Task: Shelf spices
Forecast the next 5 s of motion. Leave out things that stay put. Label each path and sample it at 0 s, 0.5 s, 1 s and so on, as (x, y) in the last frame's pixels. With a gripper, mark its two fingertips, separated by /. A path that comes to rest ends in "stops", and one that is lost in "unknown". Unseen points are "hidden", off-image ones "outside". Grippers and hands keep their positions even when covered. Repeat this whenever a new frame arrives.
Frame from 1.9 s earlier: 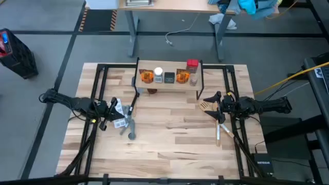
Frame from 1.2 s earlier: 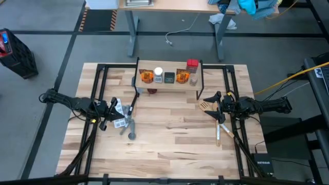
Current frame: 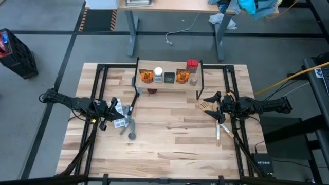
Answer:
robot's right gripper: (204, 111)/(203, 100) (204, 111)/(203, 100) (204, 111)/(203, 100) (204, 111)/(203, 100) (208, 104)/(208, 92) (207, 100)/(209, 89) (206, 96)/(210, 86) (194, 95)/(201, 84) (189, 87)/(196, 77) (189, 83)/(197, 75) (189, 82)/(194, 75)

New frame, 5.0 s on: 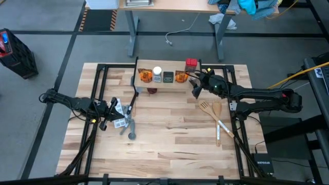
small glass spice jar: (193, 81) (192, 81) (193, 81) (187, 96) (171, 116) (156, 124) (150, 120) (145, 125) stops
robot's left gripper: (124, 117)/(124, 117) (124, 117)/(124, 117) (124, 117)/(124, 117) (124, 117)/(124, 117) (124, 117)/(124, 117) (124, 117)/(124, 117) (124, 117)/(124, 117) (124, 117)/(124, 117) (124, 117)/(124, 117) (124, 117)/(124, 117) (122, 106)/(121, 109)
robot's right gripper: (189, 82)/(194, 75) (190, 80)/(194, 75) (192, 79)/(195, 74) (186, 99)/(188, 93) (167, 121)/(168, 114) (151, 126)/(152, 119) (147, 123)/(147, 117) (143, 128)/(143, 121) (143, 129)/(143, 122) (143, 129)/(144, 120) (142, 121)/(143, 112)

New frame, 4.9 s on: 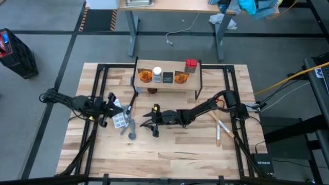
orange spice pouch: (145, 76) (145, 76) (145, 76) (145, 76) (144, 75) (141, 74) (139, 72) (138, 80) (139, 93) (140, 106) (145, 107)
robot's left gripper: (123, 109)/(122, 111) (118, 85)/(122, 92) (118, 79)/(122, 86) (127, 73)/(131, 80) (139, 68)/(142, 75) (146, 69)/(147, 73) (142, 68)/(142, 68) (134, 79)/(134, 79) (135, 96)/(135, 96) (142, 104)/(142, 104) (149, 112)/(149, 112)
robot's right gripper: (142, 124)/(143, 115) (144, 106)/(146, 98) (151, 101)/(153, 92) (157, 96)/(160, 87) (160, 97)/(163, 88) (161, 95)/(164, 87) (166, 91)/(168, 84) (179, 80)/(181, 76) (190, 73)/(191, 72) (194, 72)/(195, 70) (194, 74)/(195, 72)

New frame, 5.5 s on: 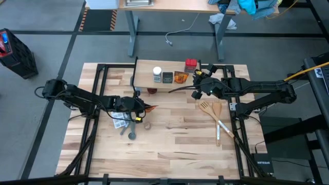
robot's left gripper: (151, 107)/(151, 107) (154, 109)/(154, 109) (153, 108)/(153, 110) (154, 105)/(154, 111) (155, 100)/(156, 107) (146, 90)/(147, 98) (140, 91)/(141, 98) stops
robot's right gripper: (193, 76)/(194, 75) (193, 77)/(193, 76) (193, 77)/(193, 76) (193, 77)/(193, 76) (192, 77)/(193, 76) (190, 78)/(191, 76) (192, 74)/(195, 70) (186, 85)/(188, 80) (188, 81)/(190, 76) (184, 73)/(187, 68) (179, 79)/(181, 76)

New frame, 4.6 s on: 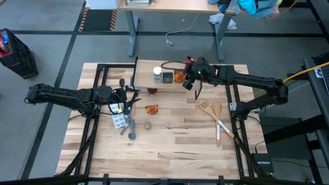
orange spice pouch: (180, 77) (180, 77) (178, 87) (175, 97) (172, 107) (168, 113) (165, 116) (163, 116) (161, 115) stops
robot's left gripper: (140, 91)/(141, 98) (140, 91)/(141, 98) (138, 87)/(140, 94) (130, 78)/(133, 85) (115, 75)/(119, 82) stops
robot's right gripper: (183, 73)/(186, 69) (179, 79)/(180, 77) (180, 79)/(180, 79) (176, 92)/(176, 92) (171, 109)/(171, 108) (167, 117)/(167, 116) (164, 115)/(164, 114) (162, 116)/(162, 116) (161, 116)/(161, 115) (161, 114)/(161, 113) (161, 116)/(162, 112)

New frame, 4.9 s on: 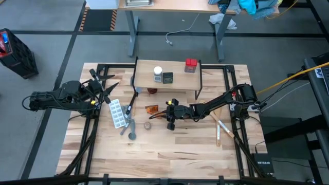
robot's right gripper: (161, 116)/(162, 112) (162, 117)/(163, 111) (171, 112)/(172, 106) (192, 92)/(194, 86) (201, 77)/(205, 70) (191, 83)/(194, 75) (195, 72)/(197, 66) (194, 73)/(197, 67) (196, 69)/(199, 64) (196, 68)/(200, 63) (195, 70)/(198, 65)

